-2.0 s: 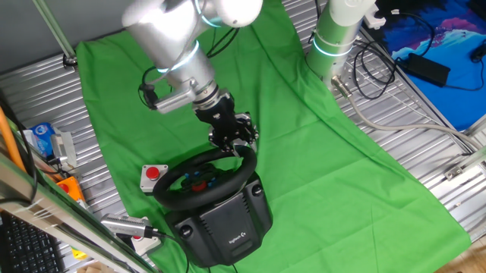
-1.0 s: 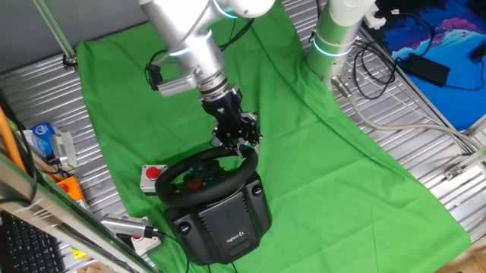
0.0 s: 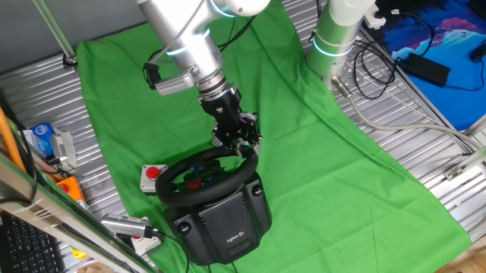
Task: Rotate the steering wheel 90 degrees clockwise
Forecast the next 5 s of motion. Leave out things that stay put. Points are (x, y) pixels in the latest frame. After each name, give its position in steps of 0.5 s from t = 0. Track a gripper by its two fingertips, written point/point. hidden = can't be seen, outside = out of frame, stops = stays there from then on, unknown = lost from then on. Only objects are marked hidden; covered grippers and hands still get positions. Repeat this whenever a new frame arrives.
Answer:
gripper: (257, 153)/(247, 155) (257, 153)/(247, 155) (257, 153)/(247, 155) (257, 154)/(246, 157) (256, 155)/(247, 157) (255, 154)/(246, 157) (255, 154)/(246, 157) (255, 155)/(246, 157) (258, 152)/(241, 158) (255, 147)/(230, 156) (256, 135)/(229, 147)

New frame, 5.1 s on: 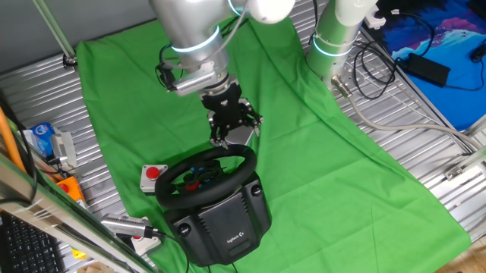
gripper: (254, 134)/(228, 146) (246, 138)/(225, 147) (243, 140)/(231, 144) (237, 143)/(237, 143) (239, 145)/(239, 145) (245, 148)/(245, 148) (247, 150)/(247, 150) (245, 153)/(245, 153) (244, 157)/(244, 157) (243, 161)/(243, 161) (242, 163)/(242, 163)

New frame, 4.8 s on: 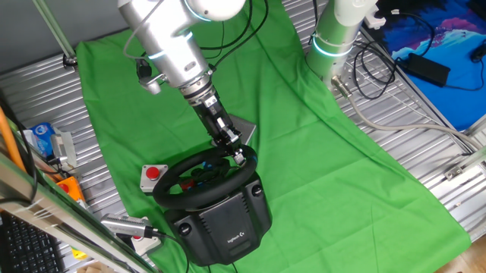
gripper: (243, 162)/(243, 162) (240, 165)/(240, 165) (240, 165)/(240, 165) (237, 158)/(237, 158) (235, 147)/(235, 147) (233, 144)/(233, 144) (230, 143)/(230, 143) stops

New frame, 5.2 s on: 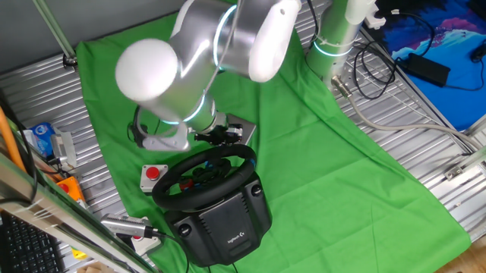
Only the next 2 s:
gripper: (229, 142)/(229, 142) (229, 142)/(229, 142) (227, 137)/(227, 137) (211, 124)/(211, 124) (198, 117)/(198, 117)

